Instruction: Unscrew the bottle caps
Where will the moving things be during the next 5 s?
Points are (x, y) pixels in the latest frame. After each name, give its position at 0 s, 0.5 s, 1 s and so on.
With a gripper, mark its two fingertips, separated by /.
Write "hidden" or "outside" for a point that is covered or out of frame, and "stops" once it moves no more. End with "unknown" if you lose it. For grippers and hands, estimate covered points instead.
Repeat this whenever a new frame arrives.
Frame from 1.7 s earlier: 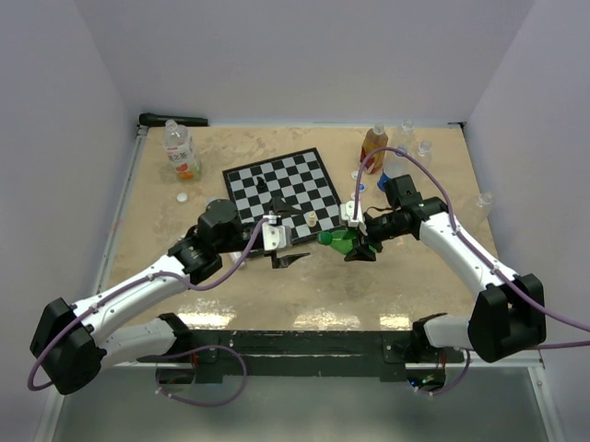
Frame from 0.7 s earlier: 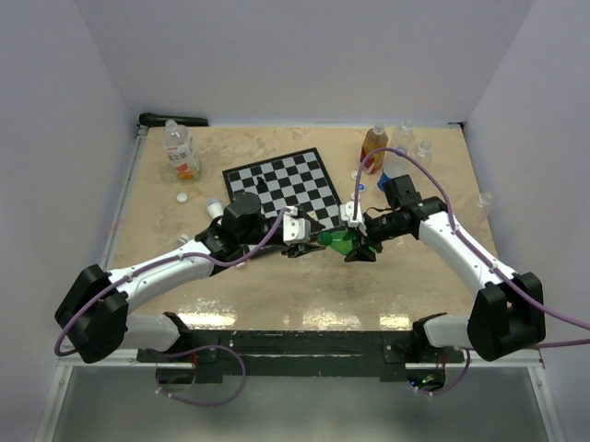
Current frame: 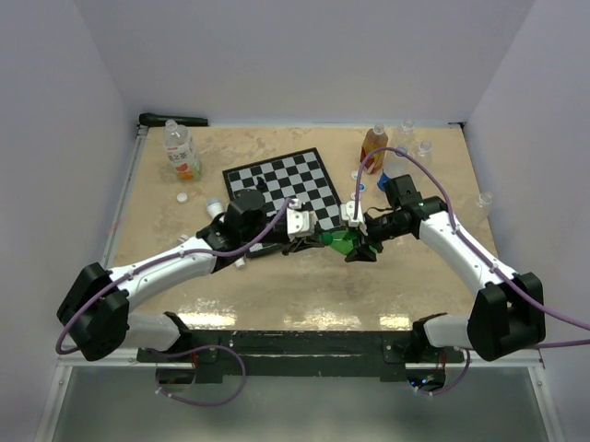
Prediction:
robot's left gripper: (324, 235)/(325, 242) (317, 233)/(322, 235) (307, 227)/(324, 230) (287, 206)/(309, 223) (283, 197)/(300, 230) (293, 203)/(303, 241) (302, 208)/(308, 246) (306, 209)/(311, 247) (315, 209)/(318, 247) (321, 222)/(322, 248) (323, 230)/(324, 248)

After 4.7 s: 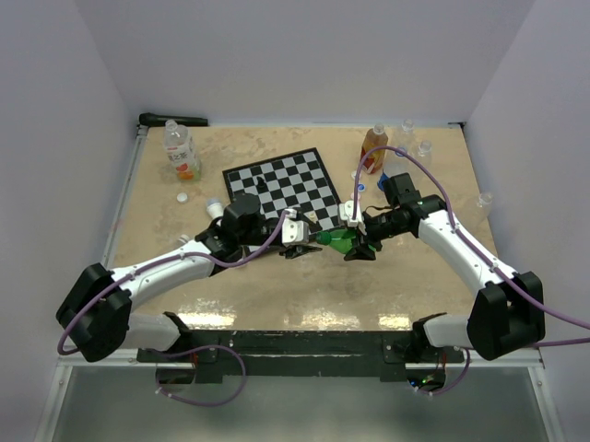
robot's left gripper: (322, 229)/(322, 248) (324, 233)/(324, 244) (320, 232)/(324, 239) (315, 233)/(322, 234) (315, 233)/(322, 234) (303, 221)/(322, 226) (285, 209)/(307, 228) (278, 197)/(297, 231) (287, 205)/(298, 243) (291, 209)/(298, 248) (295, 211)/(301, 250)

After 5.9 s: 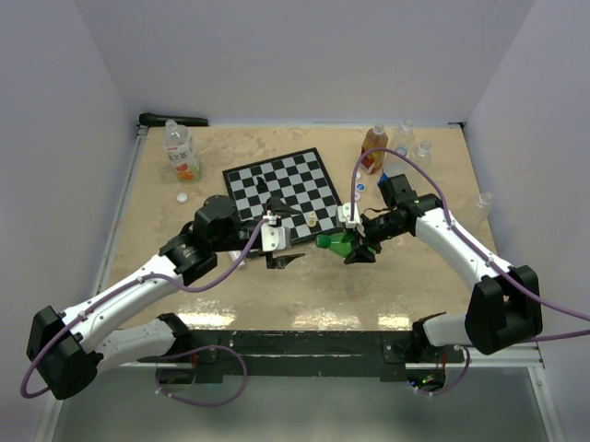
robot's left gripper: (301, 214)/(305, 253) (311, 217)/(313, 255) (321, 226)/(322, 253) (323, 236)/(324, 248) (319, 237)/(322, 243) (315, 239)/(320, 238) (301, 226)/(319, 229) (282, 205)/(303, 231) (290, 205)/(305, 240) (298, 210)/(304, 250) (301, 210)/(305, 250)

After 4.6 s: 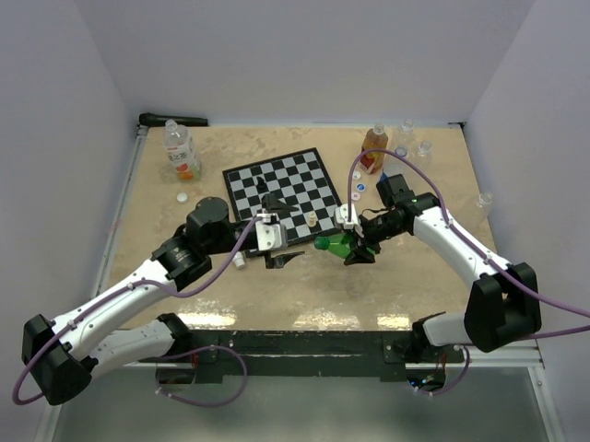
green bottle cap: (320, 243) (320, 243) (320, 244) (320, 244) (320, 244) (321, 244) (320, 243) (319, 241) (316, 237) (308, 256) (300, 280)
robot's left gripper: (299, 210)/(304, 250) (301, 210)/(305, 250) (307, 215)/(307, 253) (319, 226)/(317, 254) (323, 238)/(322, 251) (320, 238)/(323, 245) (318, 242)/(324, 242) (315, 241)/(322, 240) (315, 239)/(321, 238) (300, 226)/(315, 226) (281, 216)/(301, 224)

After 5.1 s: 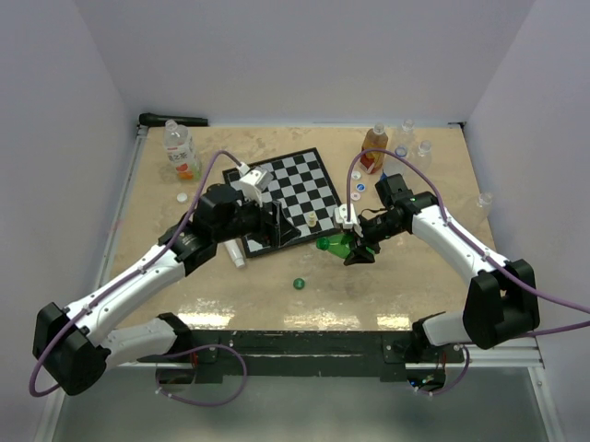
green plastic bottle: (340, 246) (340, 246) (338, 248) (337, 247) (336, 247) (336, 247) (336, 247) (336, 248) (332, 248) (324, 247) (279, 223)
robot's left gripper: (280, 222)/(300, 232) (284, 227)/(301, 239) (292, 229)/(307, 238) (299, 231)/(314, 238) (302, 233)/(318, 240) (302, 232)/(318, 239) (308, 233)/(324, 239) (315, 239)/(330, 245) (320, 240)/(326, 242) (304, 237)/(312, 241) (258, 212)/(268, 215)

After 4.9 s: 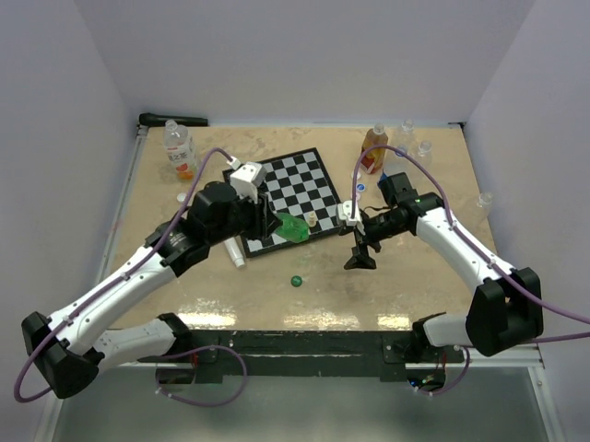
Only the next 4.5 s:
green plastic bottle: (289, 227) (247, 210) (227, 210) (214, 206) (197, 203) (188, 203) stops
robot's left gripper: (271, 217)/(280, 221) (232, 202)/(243, 205) (211, 203)/(223, 204) (201, 200)/(212, 200) (175, 191)/(186, 189) (178, 195)/(189, 194) (178, 193)/(189, 192) (171, 194)/(191, 192) (165, 194)/(192, 191) (161, 181)/(196, 178)

